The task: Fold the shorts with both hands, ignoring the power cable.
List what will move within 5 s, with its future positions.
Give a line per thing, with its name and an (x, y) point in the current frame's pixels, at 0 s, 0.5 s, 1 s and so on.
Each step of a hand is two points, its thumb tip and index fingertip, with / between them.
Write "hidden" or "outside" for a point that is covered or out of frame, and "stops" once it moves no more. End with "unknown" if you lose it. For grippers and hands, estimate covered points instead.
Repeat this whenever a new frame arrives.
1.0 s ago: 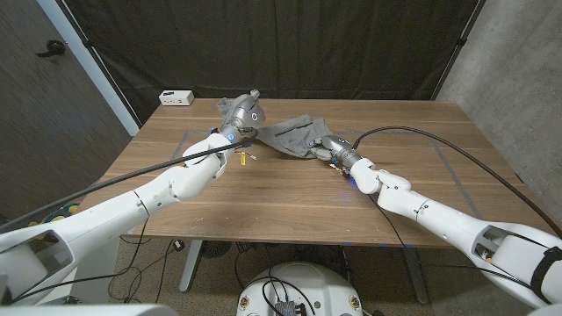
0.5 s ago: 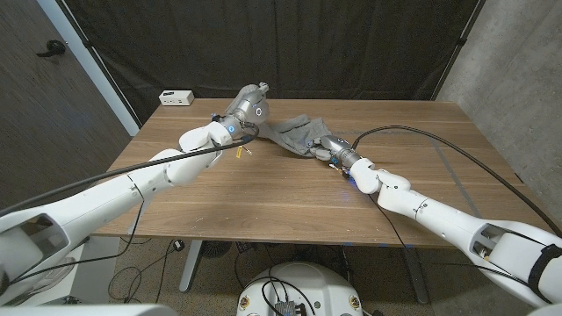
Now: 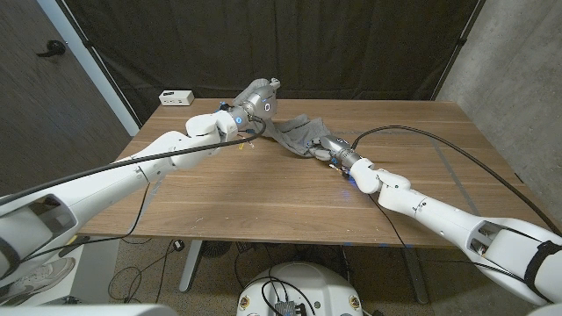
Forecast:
grey shorts: (288, 125) (292, 124) (299, 124) (303, 125) (304, 129) (305, 133) (303, 137) (303, 140) stops
left hand: (266, 90)/(270, 85) (280, 89)/(284, 84) (296, 90)/(300, 85) (309, 95)/(313, 90) (319, 104)/(323, 98) (328, 113)/(332, 108) (330, 122)/(336, 114) (332, 125)/(337, 115) (331, 120)/(333, 107) (329, 113)/(325, 95) (318, 111)/(313, 85)
right hand: (310, 150)/(308, 145) (311, 151)/(309, 146) (312, 152)/(309, 146) (312, 153)/(309, 147) (312, 153)/(309, 147) (313, 154)/(310, 147) (313, 155)/(311, 148) (313, 157)/(310, 148) (315, 155)/(313, 145) (323, 145)/(321, 136) (330, 134)/(327, 126)

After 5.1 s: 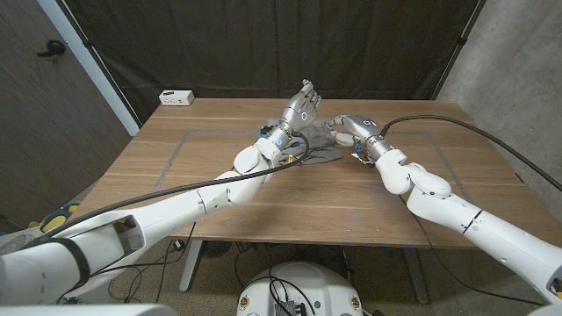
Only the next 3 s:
left hand: (314, 111)/(310, 83) (294, 114)/(301, 92) (279, 114)/(285, 90) (277, 114)/(276, 91) (272, 113)/(266, 95) (267, 116)/(261, 106) (252, 127)/(258, 114)
right hand: (331, 132)/(328, 124) (331, 126)/(328, 120) (335, 119)/(329, 114) (340, 114)/(333, 109) (345, 111)/(338, 105) (349, 116)/(344, 104) (353, 119)/(353, 104)

